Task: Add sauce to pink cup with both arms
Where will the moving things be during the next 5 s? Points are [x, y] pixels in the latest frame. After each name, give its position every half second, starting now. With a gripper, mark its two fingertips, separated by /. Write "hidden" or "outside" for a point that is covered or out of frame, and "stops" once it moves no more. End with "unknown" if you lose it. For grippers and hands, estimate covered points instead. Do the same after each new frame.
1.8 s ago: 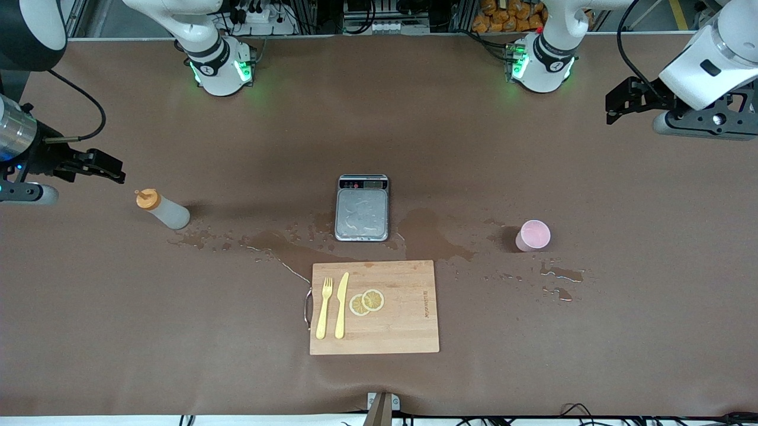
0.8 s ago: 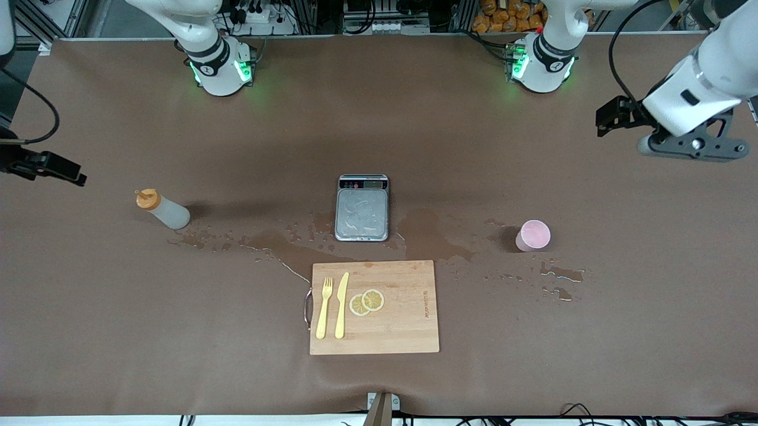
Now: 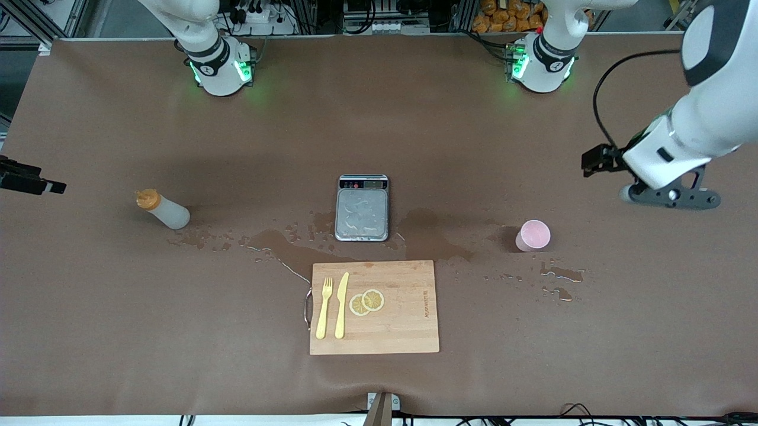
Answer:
pink cup: [533, 235] [533, 235] [533, 235] [533, 235] [533, 235] [533, 235] [533, 235] [531, 232] [531, 232] [503, 227] [452, 211]
robot's left gripper: [587, 173]/[634, 178] [554, 210]/[597, 217] [542, 229]/[582, 235] [536, 239]/[573, 244] [540, 242]/[574, 244] [536, 237]/[569, 239] [533, 229]/[565, 230] [537, 228]/[550, 228] [543, 229]/[544, 229] [522, 227]/[523, 227] [467, 206]/[468, 206]
robot's right gripper: [40, 173]/[64, 188] [52, 172]/[66, 198] [78, 184]/[80, 213] [95, 196]/[87, 227] [121, 198]/[116, 228] [137, 198]/[135, 227] [148, 197]/[148, 227] [157, 198]/[158, 226] [165, 198]/[167, 227] [170, 202]/[172, 219] [172, 204]/[174, 219]

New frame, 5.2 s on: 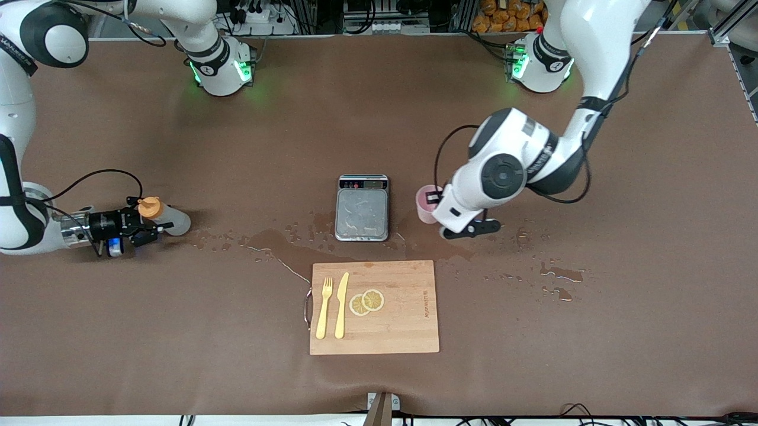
sauce bottle with orange cap: [166, 218] [156, 225] [147, 233] [131, 231] [154, 233] [178, 235] [204, 237] [233, 231] [268, 219] [288, 205] [303, 197]
pink cup: [430, 204] [397, 208] [367, 209] [360, 206] stops
robot's left gripper: [443, 198]/[444, 198] [410, 201]/[411, 201] [379, 201]/[379, 201] [370, 198]/[371, 198] [368, 197]/[371, 196] [353, 198]/[379, 192] [368, 217]/[400, 208] [431, 233]/[467, 224] [520, 236]/[561, 233] [545, 223]/[587, 222] [565, 212]/[610, 213]
robot's right gripper: [170, 207]/[172, 223] [162, 215]/[164, 232] [153, 222]/[156, 239] [136, 223]/[140, 240] [150, 224]/[154, 242] [181, 225]/[184, 244] [207, 226]/[208, 246] [233, 220]/[233, 239] [262, 205]/[261, 224] [281, 190]/[278, 208] [288, 183]/[285, 200]

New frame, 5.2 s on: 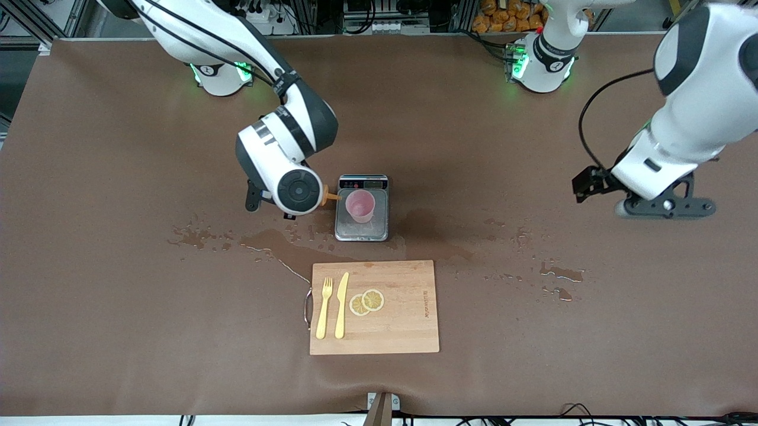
sauce bottle with orange cap: [308, 195] [311, 194] [313, 195] [305, 200] [277, 207] [238, 212] [183, 216] [155, 221] stops
robot's left gripper: [579, 200]/[626, 200] [601, 164]/[650, 164] [610, 159]/[659, 160] [628, 153]/[674, 151] [624, 150]/[671, 149] [618, 146]/[666, 148] [626, 150]/[674, 152] [635, 152]/[684, 153] stops
robot's right gripper: [293, 180]/[290, 197] [291, 179]/[289, 195] [288, 182]/[285, 196] [287, 184]/[284, 198] [266, 194]/[265, 208] [232, 200]/[234, 215] [178, 207]/[183, 222] [162, 213]/[167, 227] stops

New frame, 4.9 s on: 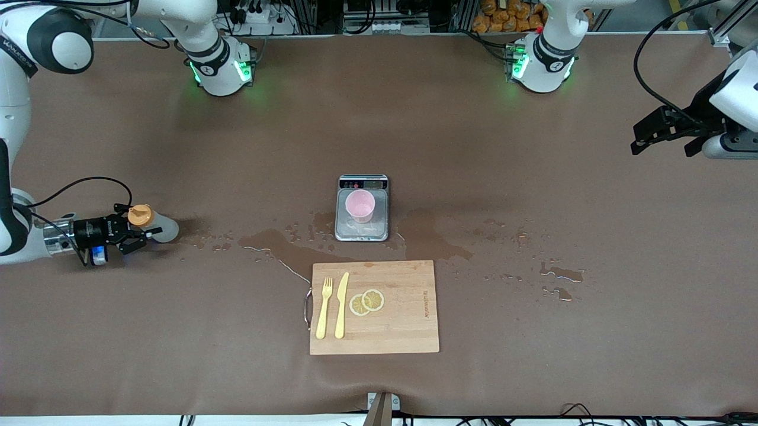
robot's right gripper: [159, 216]/[161, 229] [164, 215]/[167, 230] [154, 212]/[158, 241] [124, 213]/[132, 243] [105, 210]/[121, 240] [122, 202]/[150, 227] [120, 198]/[151, 218] [112, 182]/[146, 193] [93, 161]/[131, 168] [93, 167]/[134, 172] [89, 169]/[132, 174]

